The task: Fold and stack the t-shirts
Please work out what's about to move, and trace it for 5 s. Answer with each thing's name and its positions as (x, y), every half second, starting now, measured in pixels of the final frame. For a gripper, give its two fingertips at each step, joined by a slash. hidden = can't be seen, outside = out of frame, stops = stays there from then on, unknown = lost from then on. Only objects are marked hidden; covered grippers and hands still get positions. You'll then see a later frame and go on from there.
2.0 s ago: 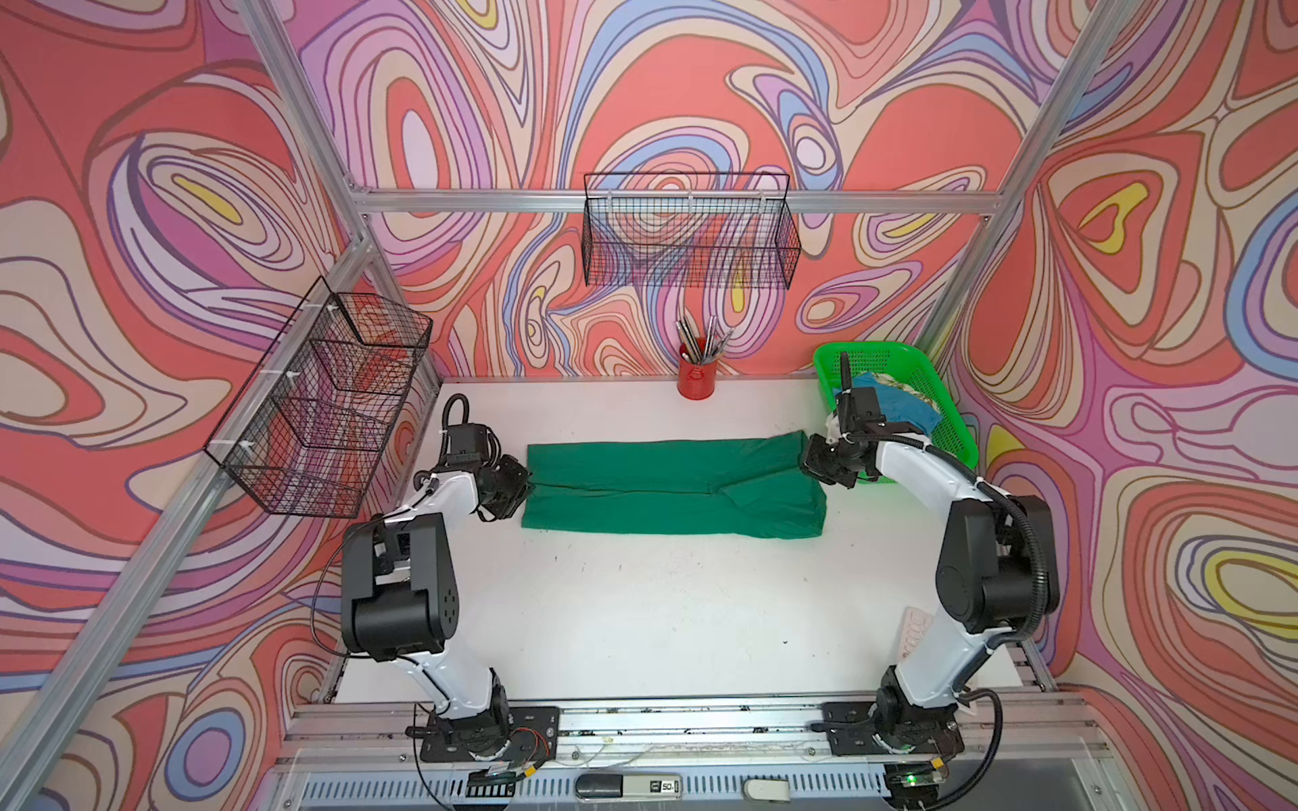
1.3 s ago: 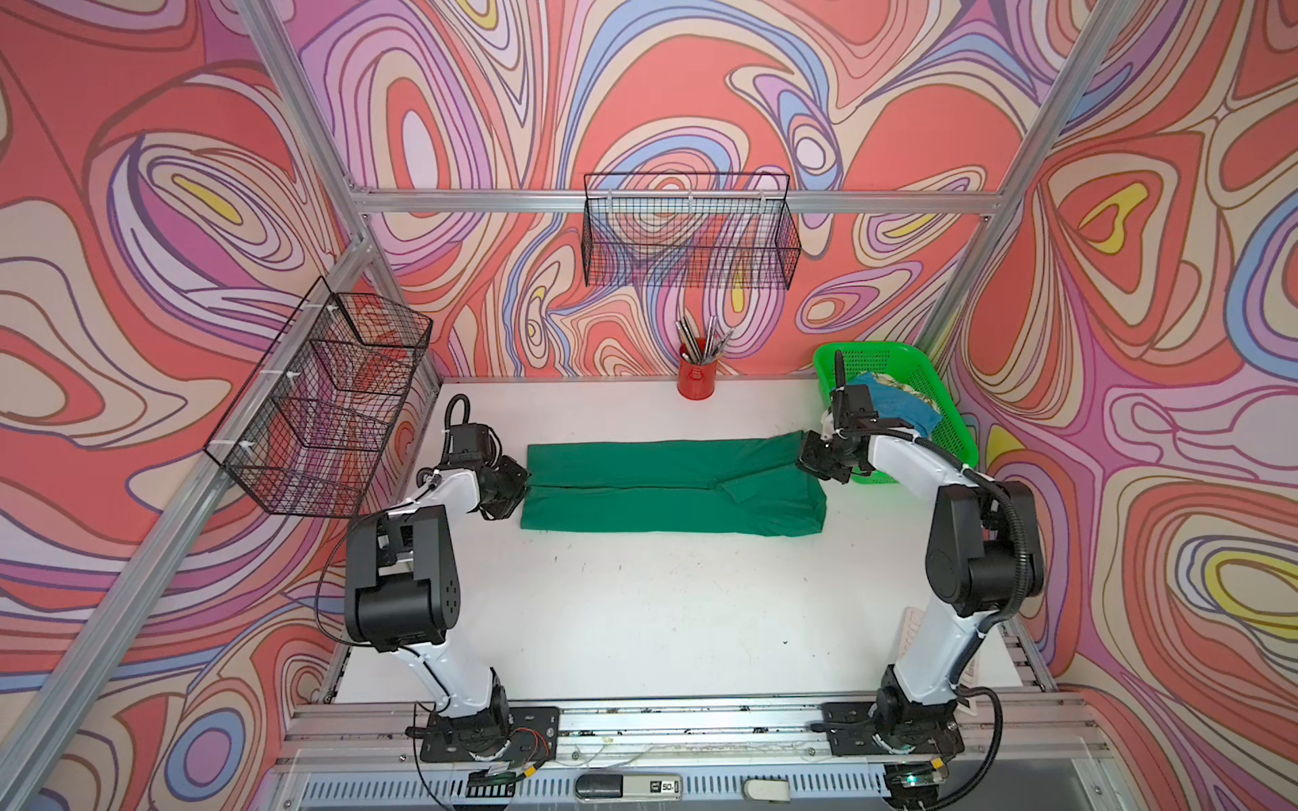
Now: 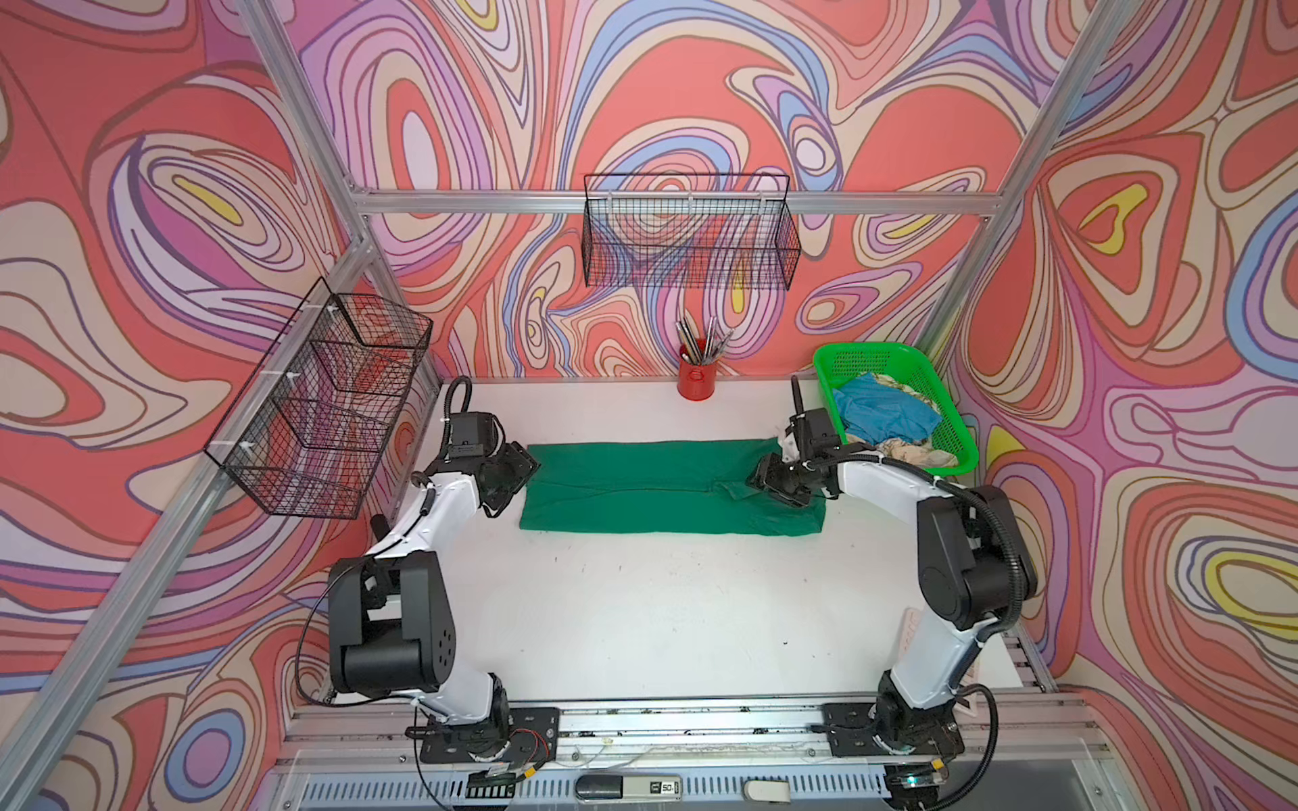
robot's left gripper: (514, 487)/(534, 462) (519, 506)/(541, 481) (524, 506)/(546, 482) (542, 503)/(565, 480) (567, 510)/(591, 491) (561, 517)/(586, 499) (560, 517)/(585, 500) (560, 517)/(585, 500) (558, 518)/(583, 501) (557, 519)/(583, 502) (569, 499)/(595, 481)
robot's right gripper: (747, 481)/(768, 492) (738, 482)/(759, 496) (729, 451)/(749, 465) (737, 458)/(757, 471) (760, 494)/(782, 508) (787, 507)/(810, 521) (803, 500)/(823, 510) (804, 522)/(818, 528) (815, 522)/(819, 524) (813, 512)/(827, 517) (773, 498)/(787, 504)

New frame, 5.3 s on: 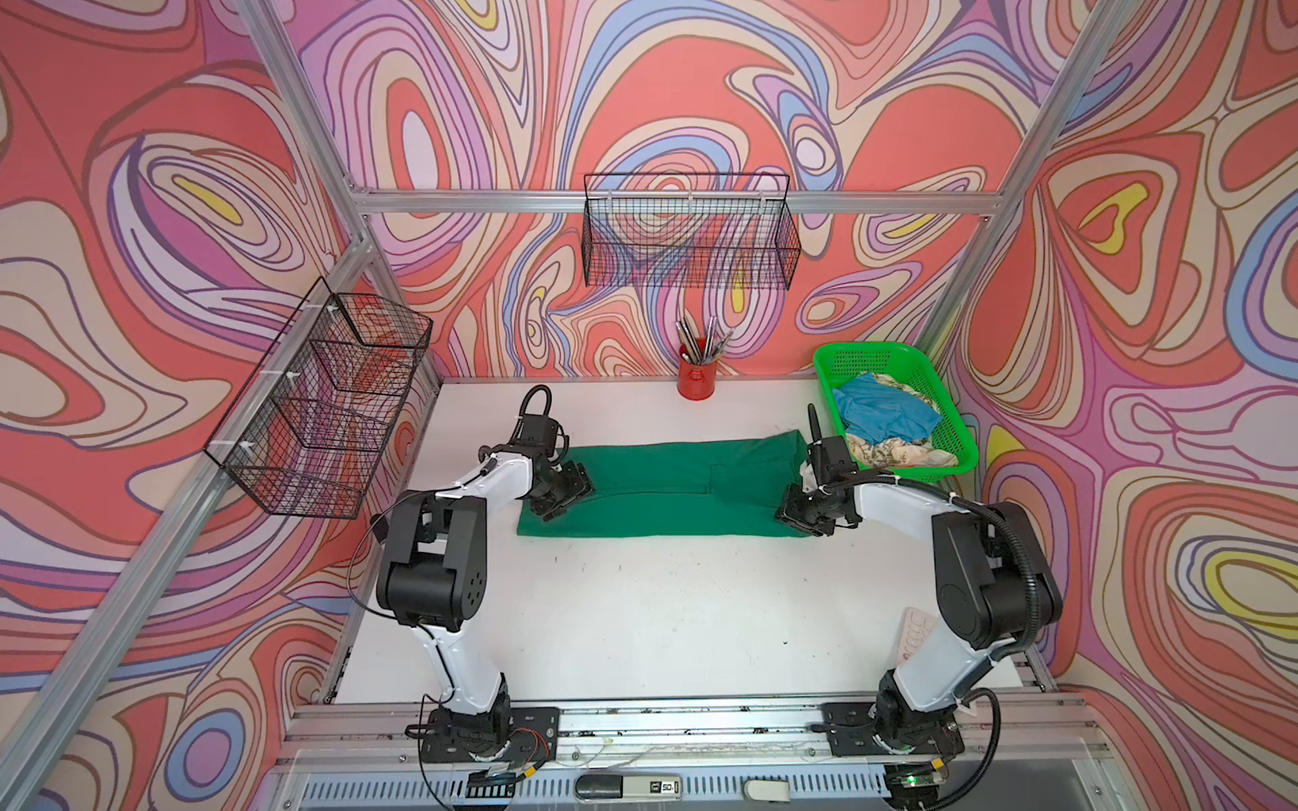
green t-shirt: (673, 489) (665, 495) (649, 509) (649, 509) (654, 525) (659, 541) (664, 547) stops
robot's left gripper: (568, 508)/(594, 492) (566, 542)/(592, 525) (582, 547)/(611, 529) (579, 513)/(606, 499) (599, 571)/(627, 559) (625, 600)/(653, 589) (642, 609)/(672, 599) (620, 599)/(653, 590) (584, 641)/(618, 631) (581, 659)/(614, 649) (581, 662)/(614, 653)
robot's right gripper: (775, 516)/(790, 523) (779, 499)/(793, 504) (765, 479)/(781, 483) (743, 487)/(759, 492) (737, 473)/(753, 477) (701, 449)/(716, 451) (683, 442)/(700, 443) (700, 498)/(722, 501) (706, 655)/(730, 656) (712, 668)/(730, 670) (715, 670)/(718, 671)

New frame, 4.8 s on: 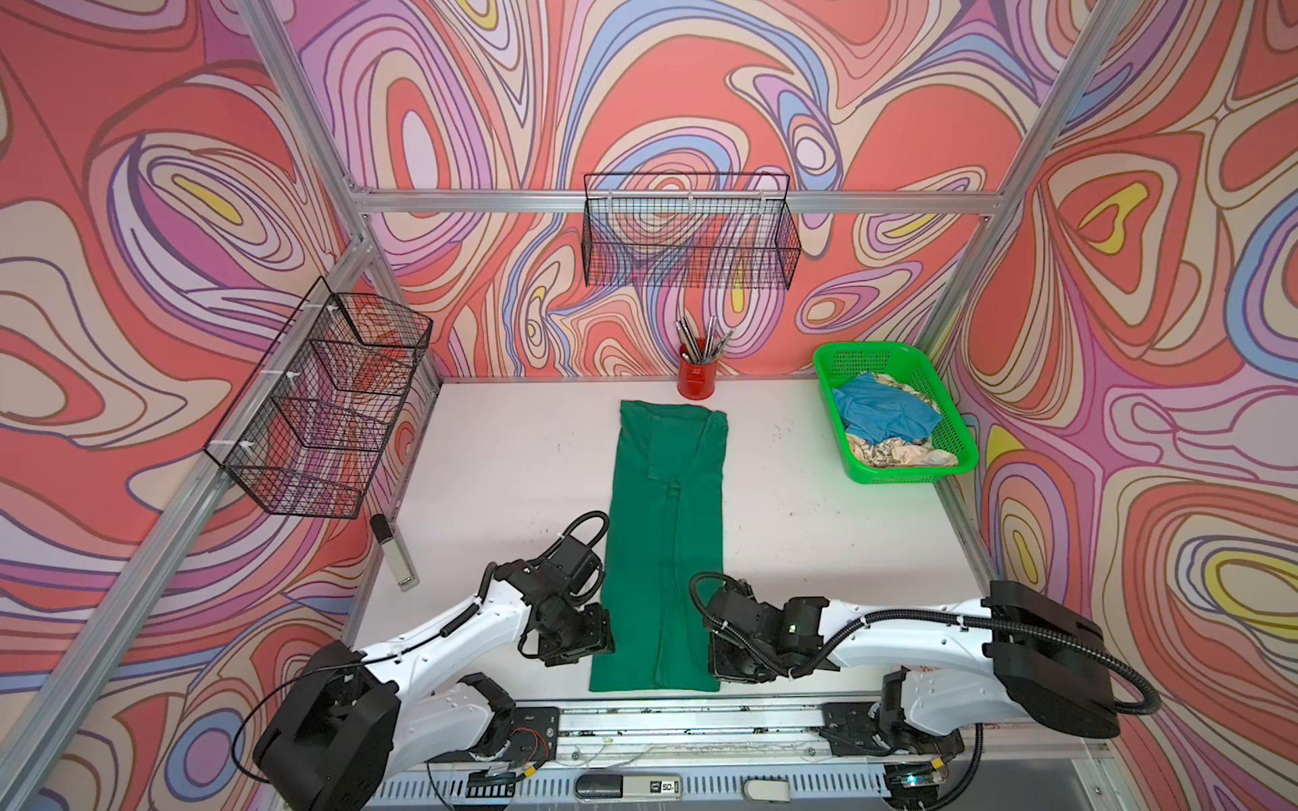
green t-shirt: (665, 549) (669, 554) (669, 554) (670, 549) (671, 544) (673, 508) (672, 494) stops
robot's left gripper: (580, 659)/(613, 650) (593, 665)/(621, 658) (605, 676)/(628, 671) (613, 675)/(613, 675) (616, 650)/(616, 650) (636, 569)/(636, 569) (634, 527)/(634, 527) (635, 517)/(635, 517) (630, 514)/(630, 514) (623, 514)/(637, 508) (625, 533)/(645, 526)
robot's right gripper: (710, 668)/(718, 669) (725, 673)/(730, 674) (719, 681)/(729, 682) (734, 683)/(735, 683) (727, 665)/(727, 665) (735, 571)/(735, 571) (722, 502)/(722, 502) (720, 506)/(720, 506) (716, 499)/(716, 499) (705, 496)/(721, 498) (691, 521)/(713, 525)

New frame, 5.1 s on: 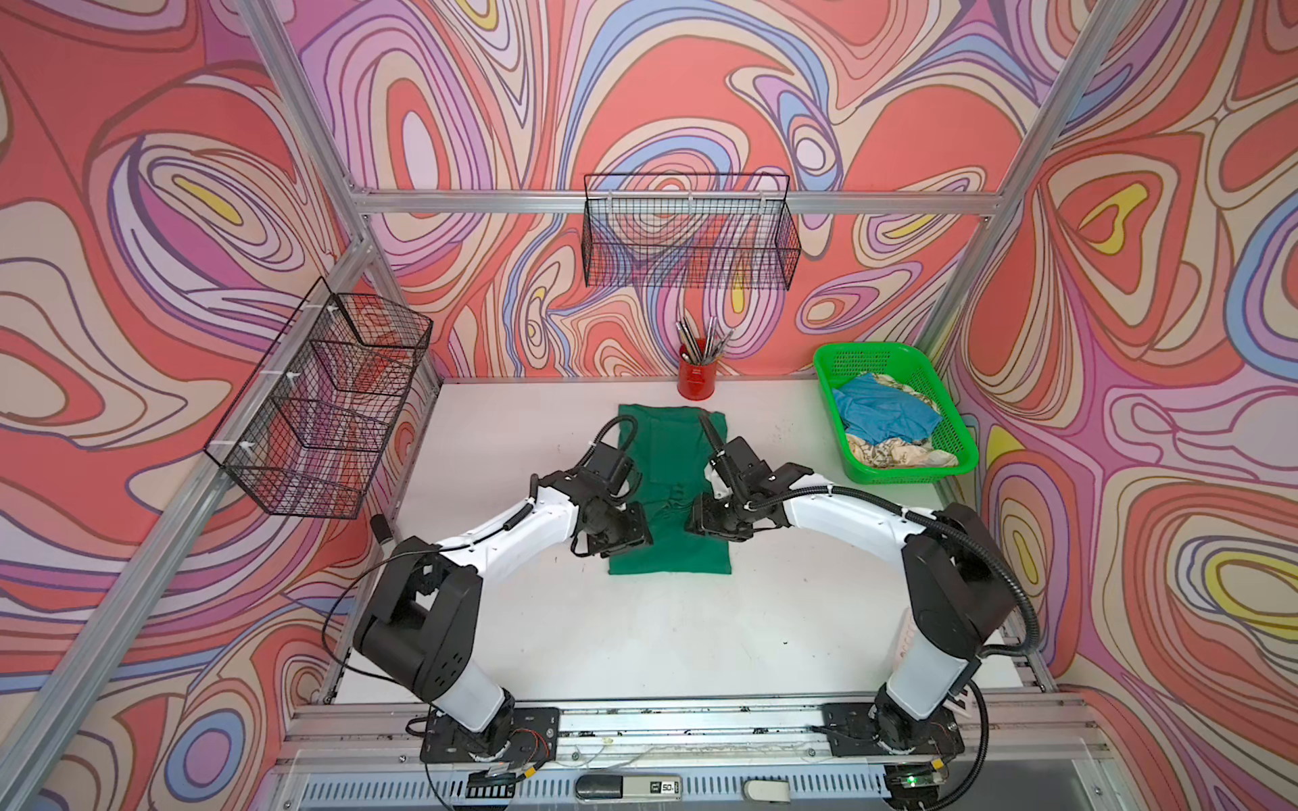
robot's left gripper: (631, 547)/(651, 540) (652, 534)/(670, 528) (638, 456)/(655, 449) (628, 522)/(645, 515) (638, 543)/(654, 538) (634, 555)/(651, 551) (630, 566)/(645, 562) (631, 572)/(647, 568) (641, 550)/(659, 546) (631, 581)/(651, 577) (617, 511)/(639, 504)
robot's right gripper: (686, 526)/(709, 531) (674, 512)/(694, 517) (677, 453)/(696, 458) (695, 509)/(713, 515) (681, 541)/(694, 545) (675, 557)/(688, 561) (704, 570)/(719, 573) (713, 570)/(727, 573) (698, 550)/(712, 553) (717, 570)/(732, 574) (701, 488)/(716, 491)

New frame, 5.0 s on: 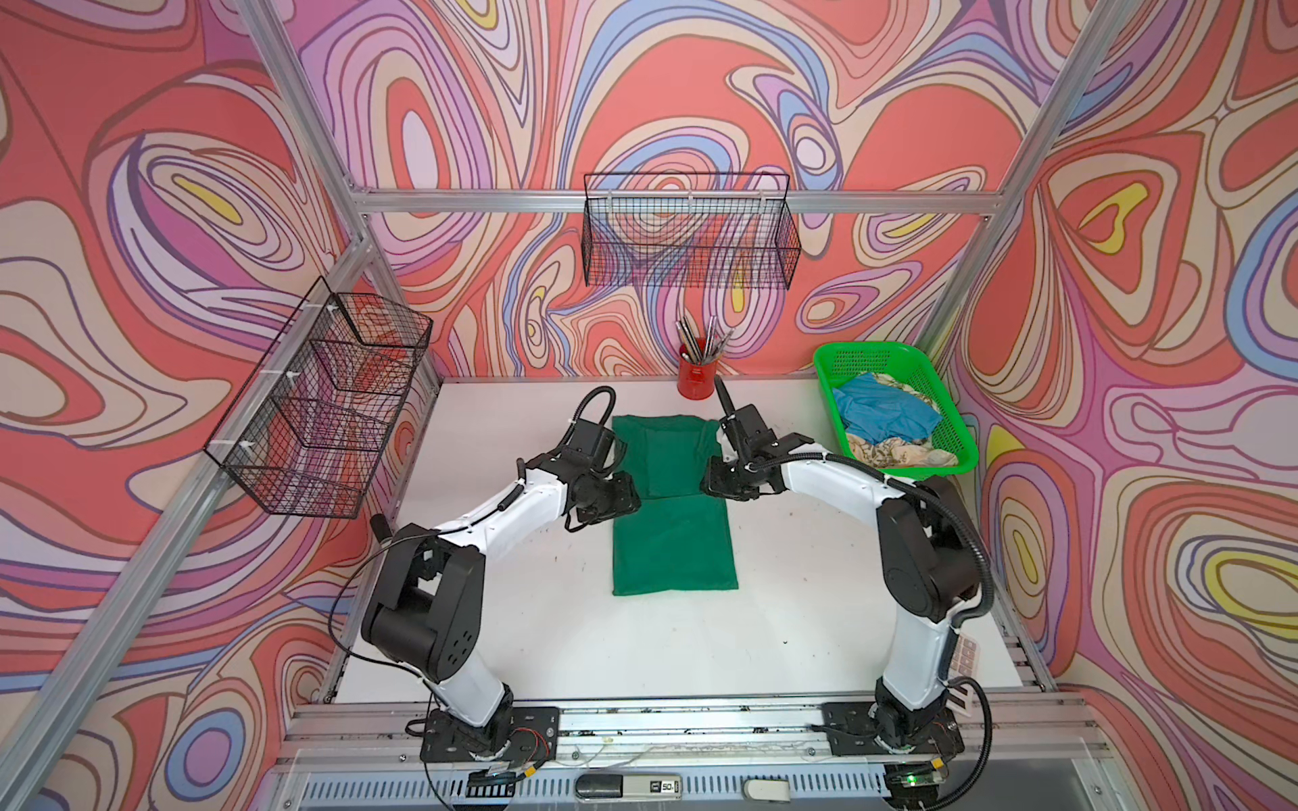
robot's right gripper: (700, 487)/(715, 490) (704, 494)/(717, 496) (711, 494)/(724, 496) (714, 496)/(720, 497) (718, 498)/(718, 498) (719, 498)/(719, 498) (722, 491)/(723, 491) (714, 503)/(721, 504) (716, 502)/(716, 502) stops

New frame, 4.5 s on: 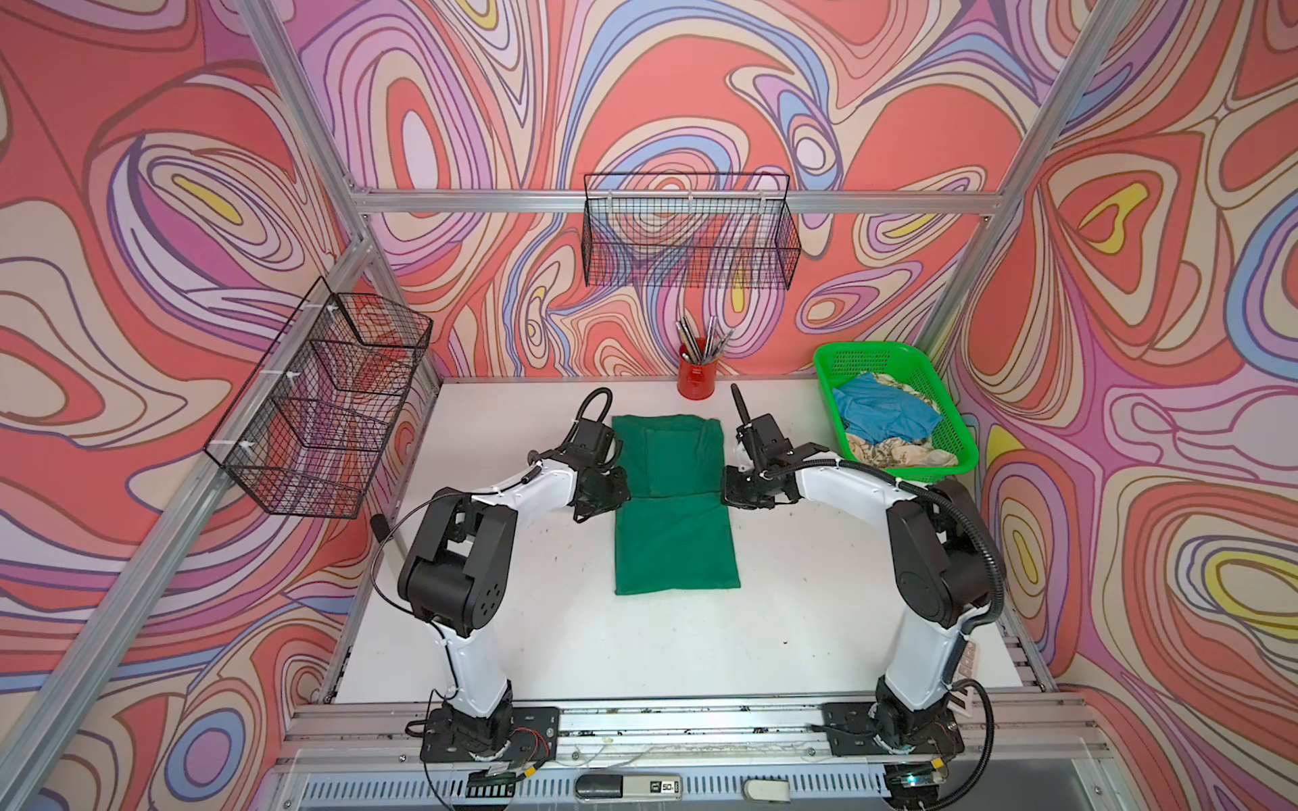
green t-shirt: (673, 507) (673, 507) (673, 507) (673, 507) (673, 507) (673, 507) (673, 507) (673, 507) (673, 507) (673, 517) (672, 542)
robot's left gripper: (621, 501)/(621, 501) (619, 500)/(619, 500) (602, 502)/(624, 495) (611, 539)/(633, 533) (608, 577)/(628, 572) (612, 590)/(629, 585) (617, 589)/(631, 584) (616, 592)/(628, 588) (622, 591)/(622, 591) (618, 591)/(618, 591) (604, 619)/(604, 619)
robot's right gripper: (723, 498)/(723, 498) (725, 498)/(725, 498) (720, 496)/(733, 498) (726, 535)/(738, 537) (726, 580)/(741, 583) (725, 583)/(737, 586) (724, 584)/(735, 587) (726, 585)/(736, 587) (733, 586)/(733, 586) (732, 589)/(732, 589) (732, 623)/(732, 623)

